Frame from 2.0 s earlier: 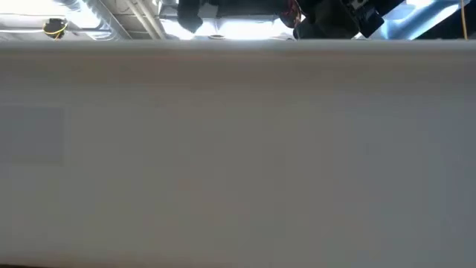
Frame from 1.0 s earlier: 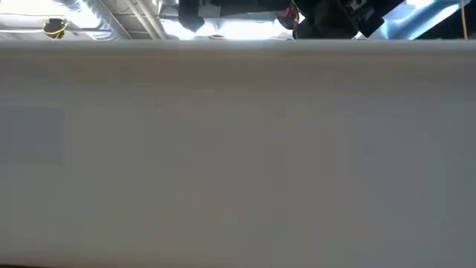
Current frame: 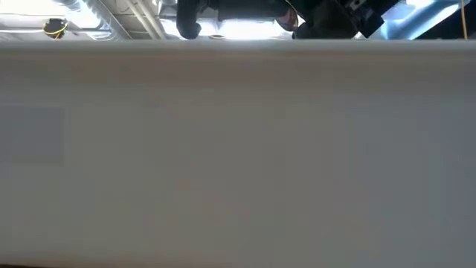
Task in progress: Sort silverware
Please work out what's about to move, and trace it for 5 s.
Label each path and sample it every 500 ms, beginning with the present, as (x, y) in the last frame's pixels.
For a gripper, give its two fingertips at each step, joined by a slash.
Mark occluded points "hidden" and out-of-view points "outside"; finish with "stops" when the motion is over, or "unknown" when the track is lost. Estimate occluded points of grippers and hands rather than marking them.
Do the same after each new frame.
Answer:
left gripper: outside outside outside outside outside (141, 86)/(171, 78) (135, 90)/(165, 82) (131, 94)/(161, 87) (135, 98)/(165, 91) (139, 102)/(169, 95) (142, 105)/(171, 97)
right gripper: (292, 37)/(303, 54) (289, 38)/(296, 55) (299, 32)/(300, 54) (300, 34)/(300, 55) (302, 36)/(301, 57) stops

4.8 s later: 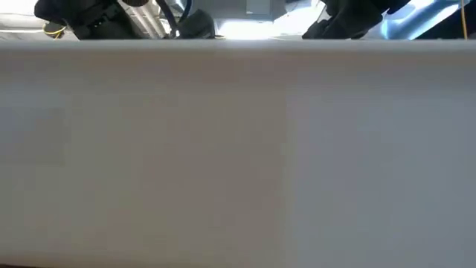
white plastic tub: (238, 153) (238, 153) (238, 153) (238, 153) (238, 153) (237, 155) (222, 159) (204, 162) stops
left gripper: (141, 104)/(171, 97) (143, 106)/(171, 98) (144, 107)/(171, 100) (146, 108)/(172, 100) (149, 109)/(174, 102) (153, 111)/(177, 105) (159, 115)/(182, 110) (163, 119)/(186, 115) (157, 118)/(186, 115) (147, 113)/(184, 110) (117, 88)/(176, 85)

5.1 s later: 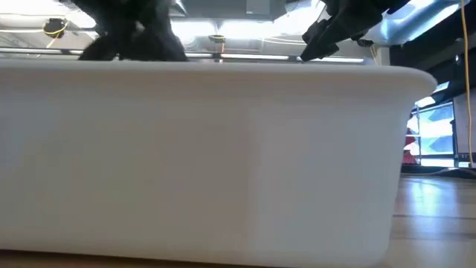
left gripper: (112, 83)/(175, 80) (201, 13)/(204, 7) (216, 35)/(221, 28) (189, 26)/(197, 19) (132, 40)/(173, 13) (129, 47)/(170, 22) (129, 48)/(170, 23) (129, 48)/(170, 23) (129, 48)/(170, 23) (134, 48)/(175, 27) (138, 48)/(181, 31)
right gripper: (303, 38)/(301, 59) (303, 38)/(301, 59) (303, 38)/(301, 59) (279, 29)/(307, 43) (275, 44)/(304, 54) (274, 83)/(301, 89) (277, 119)/(299, 123) (281, 121)/(293, 123) (283, 104)/(292, 106) (277, 76)/(285, 79) (271, 48)/(279, 51)

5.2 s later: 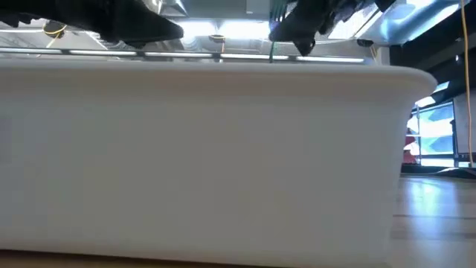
iridescent metal fork: (275, 31) (274, 33) (273, 34) (273, 36) (273, 39) (273, 41) (272, 42) (271, 43) (256, 45) (223, 30) hidden
left gripper: (140, 48)/(183, 33) outside outside outside outside (280, 18)/(286, 13) (278, 22)/(284, 17) (277, 25)/(283, 21) (262, 27)/(268, 23) outside outside
right gripper: (269, 37)/(277, 39) (268, 43)/(275, 45) (266, 48)/(273, 50) (266, 50)/(273, 52) (267, 51)/(274, 53) (267, 51)/(274, 54) (267, 52)/(274, 54) (266, 52)/(274, 54) (287, 26)/(286, 37) (314, 39)/(313, 51) (316, 52)/(319, 60)

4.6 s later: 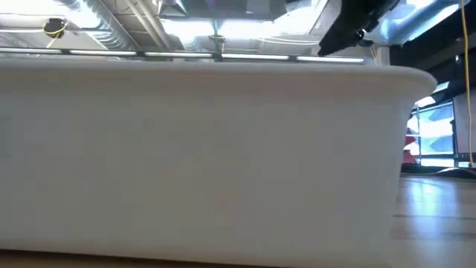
iridescent metal fork: (216, 26) hidden hidden hidden hidden hidden (97, 41) (65, 44) (67, 52) (101, 51) (90, 51)
left gripper: outside outside outside outside outside outside (61, 41)/(64, 29) (58, 45)/(64, 37) (67, 46)/(77, 39) (93, 43)/(106, 38) (73, 45)/(92, 42)
right gripper: (320, 44)/(319, 55) (315, 54)/(319, 62) (310, 64)/(318, 68) stops

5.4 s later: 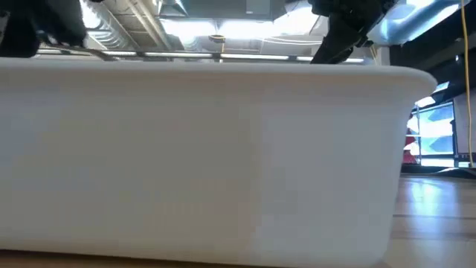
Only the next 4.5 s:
iridescent metal fork: (80, 51) (25, 48) hidden hidden hidden hidden hidden hidden hidden hidden
left gripper: (57, 46)/(82, 45) outside outside outside outside outside outside outside outside (86, 100)/(123, 98)

